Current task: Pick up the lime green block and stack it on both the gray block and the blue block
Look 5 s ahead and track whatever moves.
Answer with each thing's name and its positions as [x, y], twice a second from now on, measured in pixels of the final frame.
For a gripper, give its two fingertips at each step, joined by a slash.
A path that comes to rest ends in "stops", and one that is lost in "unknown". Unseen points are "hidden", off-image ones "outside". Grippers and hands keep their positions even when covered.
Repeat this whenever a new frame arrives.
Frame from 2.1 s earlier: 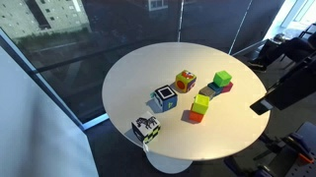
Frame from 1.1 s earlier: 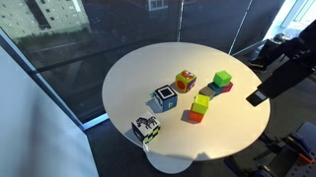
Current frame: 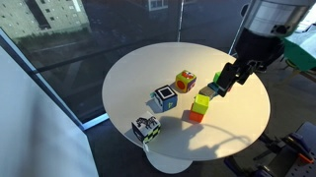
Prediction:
lime green block: [200, 104] [200, 104] [200, 104] [200, 104] [200, 104] [200, 104] [200, 104] [200, 104] [199, 102] [200, 99] [204, 93]
gripper: [240, 83]/[222, 94] [231, 82]/[218, 95] [230, 82]/[216, 95] [228, 83]/[215, 96] [219, 88]/[206, 100] [214, 92]/[202, 105] [211, 94]/[199, 107] [209, 96]/[198, 108] [206, 98]/[198, 105] [207, 95]/[199, 101] [212, 88]/[203, 94]

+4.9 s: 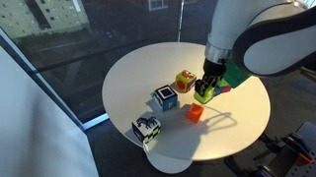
lime green block: [204, 94] [208, 86] [211, 83] [214, 82] [216, 82] [216, 83] [216, 84] [217, 95] [217, 100] stops
gripper: [211, 89]/[202, 95] [216, 83]/[207, 88] [219, 81]/[210, 85] [222, 80]/[212, 84] [224, 80]/[214, 84] [224, 81]/[215, 85] [224, 82]/[214, 86] [227, 79]/[211, 86] [226, 79]/[210, 86] [230, 85]/[214, 93] [232, 87]/[217, 96]

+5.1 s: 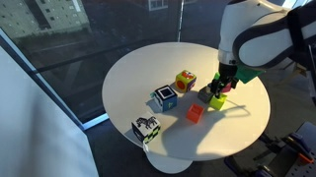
lime green block: [217, 100] [217, 100] [217, 100] [217, 100] [217, 101] [217, 101] [216, 99] [216, 96] [216, 92] [214, 89] [213, 86]
gripper: [233, 88]/[218, 97] [232, 91]/[219, 100] [227, 94]/[216, 103] [226, 93]/[215, 102] [223, 95]/[214, 103] [220, 97]/[214, 102] [219, 96]/[213, 101] [220, 93]/[214, 98] [220, 89]/[213, 93] [218, 85]/[211, 89] [217, 82]/[210, 86]

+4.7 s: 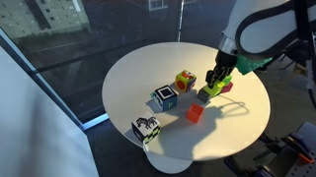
gripper: [218, 84]/[210, 88] [218, 81]/[210, 84] [220, 79]/[211, 82] [221, 78]/[213, 81] [220, 79]/[212, 82] [219, 78]/[210, 81] [222, 75]/[207, 79] [222, 74]/[207, 79] [224, 74]/[208, 79] [234, 77]/[217, 83] [250, 75]/[231, 83]

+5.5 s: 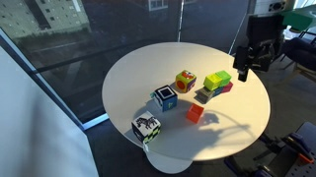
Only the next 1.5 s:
gripper: [264, 71]/[244, 80] [279, 65]/[258, 75] [287, 59]/[270, 71] [288, 59]/[272, 72]

